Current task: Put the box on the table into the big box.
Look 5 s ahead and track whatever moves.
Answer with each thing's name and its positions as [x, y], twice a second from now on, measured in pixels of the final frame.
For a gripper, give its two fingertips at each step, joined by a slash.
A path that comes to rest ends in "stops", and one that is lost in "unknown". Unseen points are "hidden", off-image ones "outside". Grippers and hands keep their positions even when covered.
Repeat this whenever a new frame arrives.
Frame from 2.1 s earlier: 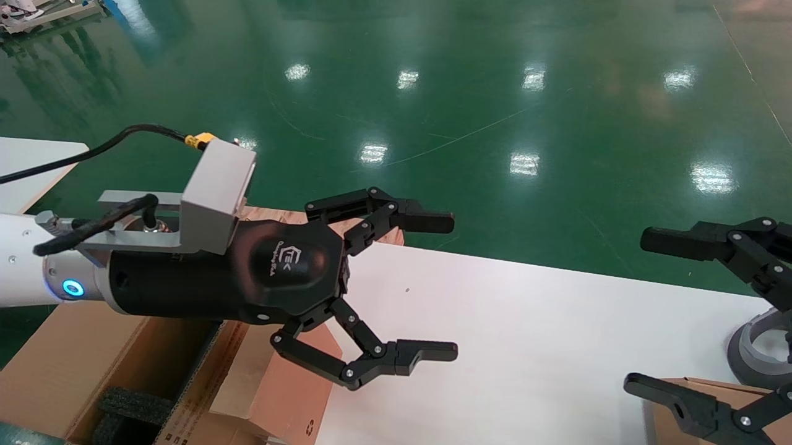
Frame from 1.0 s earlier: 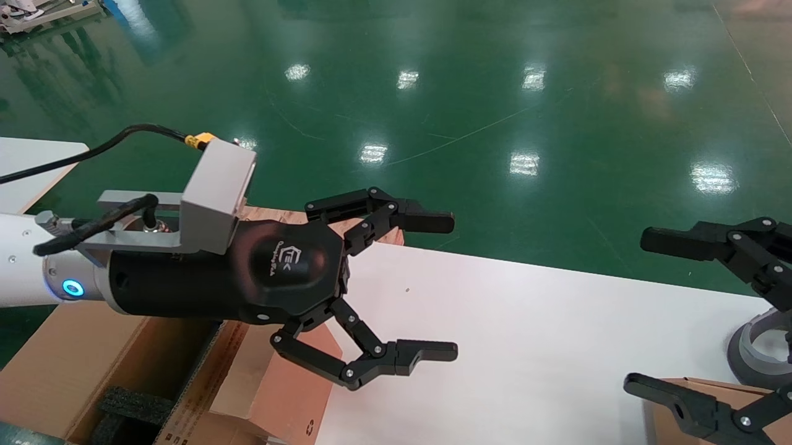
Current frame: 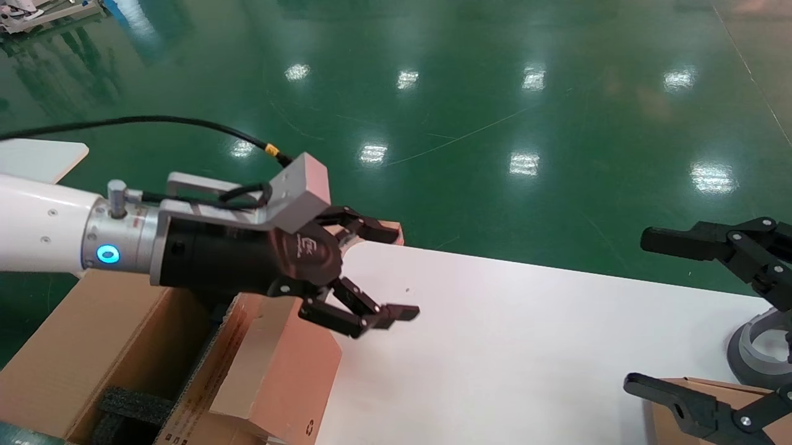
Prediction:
small brown cardboard box: [280, 368] [280, 368] [280, 368] [280, 368] [280, 368] [280, 368] [280, 368] [280, 368] [280, 369] [280, 366] [281, 314]
robot's left gripper: [421, 323]/[411, 255] [398, 294]/[383, 239] [357, 295]/[336, 248] [322, 323]/[297, 278] [298, 359]/[271, 314] [296, 382]/[267, 339] [300, 392]/[269, 352] [301, 394]/[270, 354] [300, 393]/[272, 357] [296, 387]/[278, 363] [298, 334]/[289, 323]
robot's right gripper: [754, 430]/[762, 286] [754, 430]/[762, 286] [754, 430]/[762, 286] [754, 430]/[762, 286] [754, 430]/[762, 286] [754, 430]/[762, 286] [754, 430]/[762, 286] [754, 430]/[762, 286] [748, 421]/[756, 289] [729, 391]/[736, 303] [718, 359]/[721, 325]

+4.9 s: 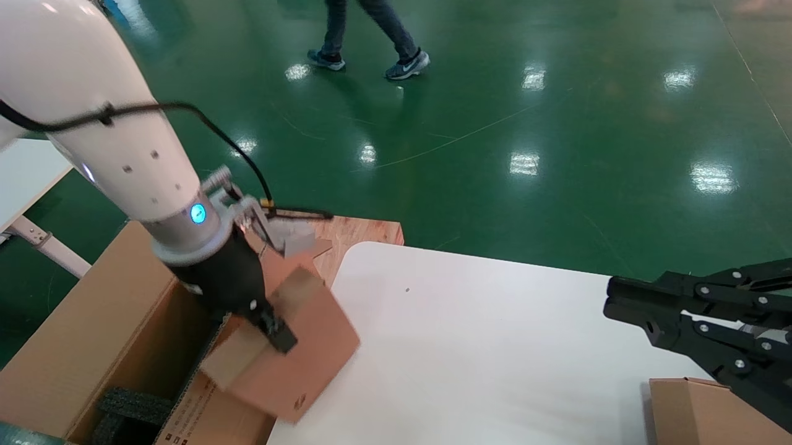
small brown cardboard box: [281, 345] [282, 192] [245, 83] [189, 172] [114, 256] [77, 356] [94, 350] [121, 319] [137, 315] [142, 309] [144, 302]
robot's left gripper: [297, 353]/[286, 339] [303, 226]/[293, 216] [259, 128]/[247, 118] [206, 184]/[195, 175] [150, 261]/[140, 251] [105, 342]/[93, 333] [119, 344]/[106, 337] [143, 319]/[131, 314] [162, 307]/[150, 303] [163, 301]/[151, 297] [167, 292]/[154, 288]
robot's right gripper: [719, 364]/[723, 320] [717, 346]/[718, 335] [717, 344]/[717, 337] [717, 352]/[719, 330] [725, 384]/[732, 307] [746, 418]/[753, 290] [754, 430]/[762, 286] stops

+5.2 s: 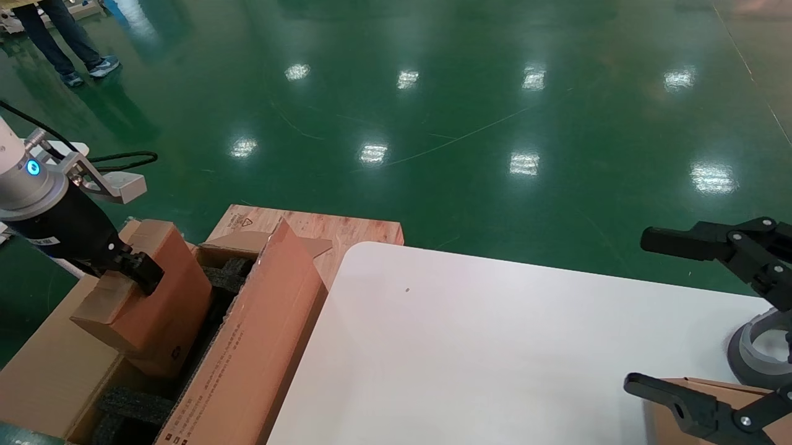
small brown cardboard box: [145, 299] [137, 304] [134, 310] [143, 316] [154, 326] [158, 337] [157, 342] [157, 344] [155, 345] [159, 347] [188, 356]
robot's left gripper: [165, 293]/[153, 289] [155, 299]/[143, 296] [149, 306]/[137, 303] [158, 313]/[147, 309] [172, 323]/[163, 319] [175, 340]/[167, 336] [174, 345]/[166, 341] [176, 347]/[163, 340] [182, 349]/[155, 336] [186, 341]/[150, 325] [184, 297]/[144, 284]

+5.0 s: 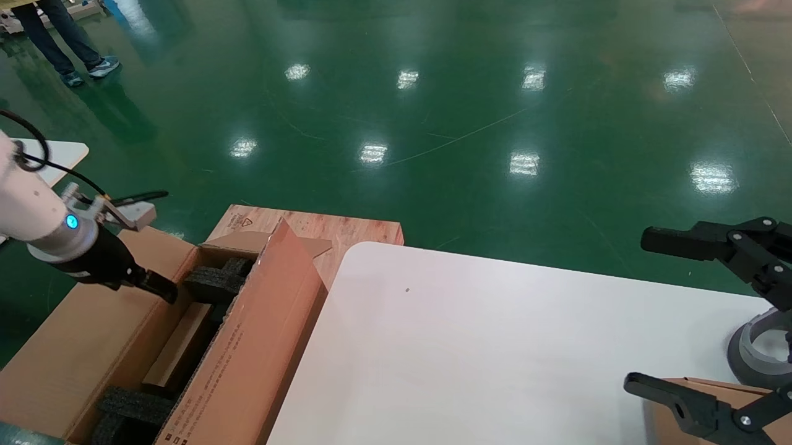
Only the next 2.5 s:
robot's left gripper: [184, 297]/[144, 284] [192, 261]/[156, 247] [209, 247]/[182, 226] [222, 247]/[197, 223] [261, 247]/[239, 221] [299, 250]/[281, 220]

